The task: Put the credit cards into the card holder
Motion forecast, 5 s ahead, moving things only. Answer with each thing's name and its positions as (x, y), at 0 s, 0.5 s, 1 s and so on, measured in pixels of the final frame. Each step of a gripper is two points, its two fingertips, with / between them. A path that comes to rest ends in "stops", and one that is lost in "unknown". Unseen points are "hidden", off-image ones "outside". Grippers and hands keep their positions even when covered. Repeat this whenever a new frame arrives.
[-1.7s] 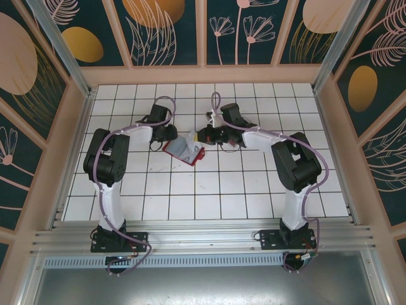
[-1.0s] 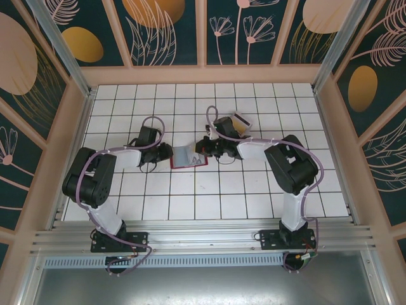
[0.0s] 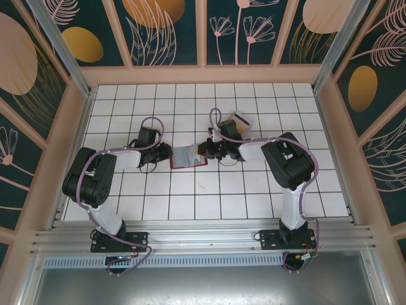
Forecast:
red card holder: (188, 156) (188, 156) (187, 156) (187, 155) (187, 156) (188, 156) (188, 156) (188, 155) (192, 155) (196, 154) (197, 155)
yellow credit card: (199, 149) (194, 149) (190, 149) (184, 151) (181, 152) (180, 152) (180, 152) (180, 152) hidden hidden hidden
robot's left gripper: (167, 154)/(171, 152) (167, 153)/(171, 152) (167, 153)/(171, 152) (167, 154)/(170, 152) (167, 154)/(170, 152) (167, 153)/(170, 152) (167, 153)/(170, 152) (167, 153)/(171, 152) (174, 150)/(177, 149) (184, 153)/(189, 152) (172, 150)/(178, 148)
robot's right gripper: (196, 152)/(197, 152) (193, 151)/(193, 151) (189, 152)/(189, 153) (182, 153)/(182, 153) (181, 154)/(185, 154) (202, 140)/(209, 140) (203, 149)/(210, 149) (208, 148)/(209, 148) (197, 139)/(198, 139) (192, 142)/(192, 142) (192, 149)/(192, 149)

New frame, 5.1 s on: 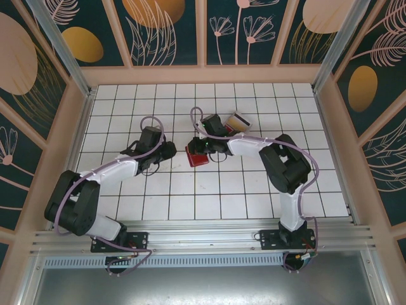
robot's left gripper: (168, 150)/(174, 148) (170, 148)/(176, 146) (173, 139)/(178, 137) (190, 136)/(193, 136) (187, 149)/(188, 149) (186, 151)/(186, 151) (184, 153)/(184, 153) (176, 157)/(181, 156) (167, 150)/(173, 148) (161, 154)/(167, 151) (162, 154)/(168, 152)
robot's right gripper: (189, 150)/(190, 150) (185, 146)/(194, 146) (202, 134)/(211, 136) (201, 151)/(207, 152) (198, 152)/(203, 152) (200, 150)/(206, 151) (190, 154)/(196, 156) (196, 151)/(198, 151) (221, 129)/(224, 129) (210, 150)/(213, 148) (195, 155)/(204, 150)

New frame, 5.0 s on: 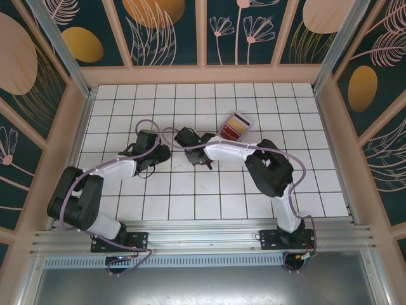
robot's left gripper: (161, 154)/(167, 152) (172, 147)/(177, 145) (191, 141)/(195, 140) (192, 148)/(197, 147) stops
robot's right gripper: (197, 156)/(205, 151) (211, 133)/(219, 132) (214, 144)/(219, 144) (214, 144)/(217, 144) (213, 143)/(215, 143) (213, 143)/(215, 143) (211, 144)/(212, 144) (204, 147)/(204, 147) stops

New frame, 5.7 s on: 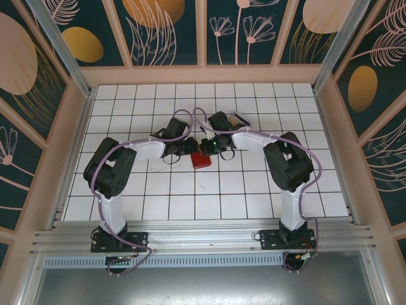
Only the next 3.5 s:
red card holder: (200, 156) (200, 156) (200, 157) (200, 157) (201, 148) (202, 143) stops
robot's left gripper: (193, 148)/(196, 148) (193, 148)/(196, 148) (194, 148)/(197, 148) (191, 148)/(197, 147) (157, 138)/(170, 134) (122, 144)/(141, 132) (93, 158)/(112, 142) (94, 154)/(115, 142)
robot's right gripper: (202, 152)/(203, 152) (201, 153)/(202, 153) (202, 155)/(203, 155) (202, 153)/(203, 153) (203, 139)/(204, 139) (207, 122)/(218, 121) (275, 121)/(297, 128) (288, 140)/(309, 149)

